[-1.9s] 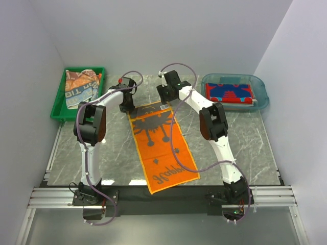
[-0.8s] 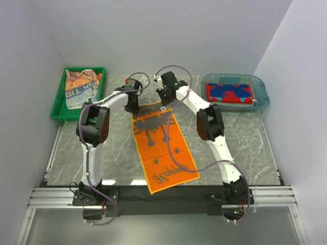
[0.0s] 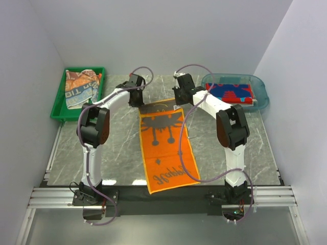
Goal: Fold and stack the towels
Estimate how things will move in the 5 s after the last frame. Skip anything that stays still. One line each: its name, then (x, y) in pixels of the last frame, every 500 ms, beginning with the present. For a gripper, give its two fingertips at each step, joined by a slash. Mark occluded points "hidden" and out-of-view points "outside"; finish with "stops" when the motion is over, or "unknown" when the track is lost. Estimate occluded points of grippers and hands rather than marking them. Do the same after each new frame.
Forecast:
orange giraffe towel: (167, 144) (163, 115) (163, 119) (163, 124) (164, 133) (164, 134) stops
robot's left gripper: (139, 107)/(139, 107) (136, 78)/(136, 78) (137, 86)/(137, 86) (137, 109)/(137, 109) (141, 131)/(141, 131) (140, 126)/(140, 126) (137, 144)/(142, 143) (136, 142)/(147, 139) (135, 144)/(146, 141) (132, 147)/(143, 144) (131, 148)/(142, 145)
robot's right gripper: (178, 102)/(178, 102) (176, 75)/(176, 75) (179, 87)/(179, 87) (182, 99)/(182, 99) (185, 125)/(185, 125) (185, 127)/(185, 127) (185, 136)/(191, 135) (181, 125)/(188, 124) (175, 129)/(179, 127) (178, 143)/(179, 142) (182, 152)/(186, 151)

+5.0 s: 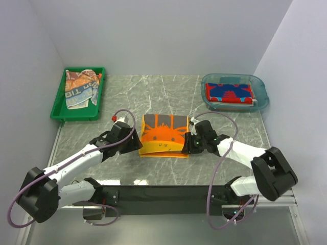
robot's left gripper: (131, 148)/(142, 145) (136, 143)/(144, 140) (145, 122)/(148, 121) (133, 125)/(140, 121) (132, 147)/(141, 144) (136, 149)/(143, 146) (138, 149)/(144, 147) (138, 149)/(144, 147) (138, 151)/(142, 149) (140, 152)/(140, 152) (138, 151)/(138, 151)
robot's right gripper: (182, 151)/(187, 151) (183, 145)/(188, 145) (179, 144)/(183, 145) (181, 145)/(186, 146) (184, 148)/(188, 149) (184, 151)/(188, 153) (183, 153)/(186, 154) (183, 153)/(184, 154) (184, 154)/(184, 154) (184, 153)/(184, 153) (184, 142)/(184, 142)

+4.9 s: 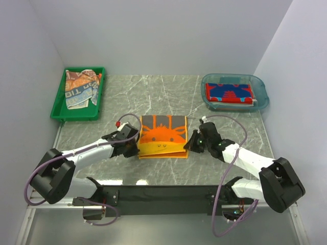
orange giraffe towel: (163, 137) (163, 132) (163, 120) (163, 123) (163, 129) (163, 136) (163, 137) stops
robot's left gripper: (138, 153)/(138, 153) (141, 117)/(141, 117) (139, 86)/(139, 86) (138, 112)/(138, 112) (138, 138)/(138, 138) (137, 150)/(137, 150) (139, 155)/(139, 155) (138, 151)/(138, 151) (138, 153)/(138, 153) (140, 157)/(140, 157) (138, 157)/(139, 157)
robot's right gripper: (184, 147)/(184, 147) (185, 110)/(185, 110) (183, 85)/(183, 85) (184, 110)/(184, 110) (186, 131)/(186, 131) (186, 149)/(186, 149) (187, 152)/(187, 152) (187, 147)/(187, 147) (188, 147)/(188, 147) (188, 154)/(188, 154) (190, 153)/(190, 153)

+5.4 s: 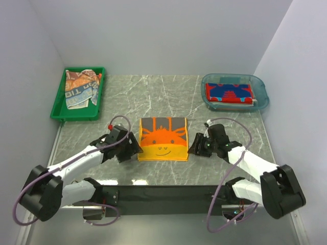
orange giraffe towel: (163, 139) (163, 139) (163, 139) (163, 139) (162, 139) (161, 141) (161, 143) (161, 145) stops
robot's left gripper: (131, 157)/(142, 151) (145, 122)/(150, 119) (145, 126)/(147, 125) (143, 127)/(145, 125) (140, 126)/(143, 124) (140, 140)/(142, 139) (129, 138)/(139, 132) (130, 125)/(140, 122) (126, 127)/(139, 126) (123, 125)/(139, 124) (124, 125)/(138, 124)
robot's right gripper: (188, 151)/(194, 153) (172, 110)/(179, 114) (170, 113)/(175, 117) (176, 109)/(181, 115) (173, 115)/(178, 118) (177, 139)/(181, 142) (178, 136)/(184, 138) (178, 113)/(184, 111) (178, 120)/(182, 118) (175, 124)/(178, 121) (176, 123)/(177, 122)

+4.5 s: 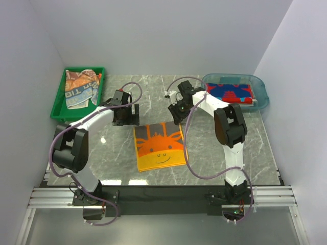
orange giraffe towel: (160, 146) (160, 146) (160, 146) (160, 146) (160, 146) (160, 145) (159, 136) (160, 130) stops
robot's left gripper: (123, 125)/(139, 124) (124, 125)/(138, 124) (129, 127)/(139, 127) (133, 127)/(139, 127) (134, 127)/(135, 127) (135, 127)/(135, 127) (135, 116)/(135, 116) (134, 110)/(134, 110) (135, 113)/(135, 113) (136, 118)/(136, 118) (135, 115)/(135, 115)
robot's right gripper: (175, 124)/(178, 121) (176, 123)/(177, 122) (176, 123)/(176, 123) (177, 123)/(177, 123) (177, 123)/(177, 123) (177, 122)/(177, 122) (178, 114)/(178, 114) (179, 106)/(179, 106) (181, 109)/(181, 109) (184, 115)/(184, 115) (183, 112)/(183, 112)

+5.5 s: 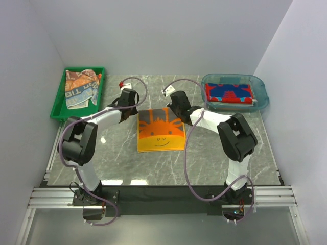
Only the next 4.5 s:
orange giraffe towel: (161, 130) (161, 130) (162, 131) (163, 135) (165, 140) (165, 140) (164, 140) (163, 139) (162, 139) (161, 133)
robot's left gripper: (131, 110)/(134, 110) (128, 103)/(138, 105) (141, 123)/(143, 123) (142, 133)/(144, 133) (135, 130)/(146, 131) (134, 115)/(143, 118) (137, 119)/(144, 123) (139, 120)/(143, 122) (141, 120)/(141, 120) (138, 115)/(138, 115)
robot's right gripper: (180, 108)/(180, 108) (181, 109)/(181, 109) (181, 111)/(181, 111) (182, 114)/(182, 114) (182, 118)/(182, 118) (182, 118)/(182, 118) (182, 118)/(182, 118) (182, 118)/(182, 118) (182, 117)/(182, 117) (180, 108)/(180, 108)

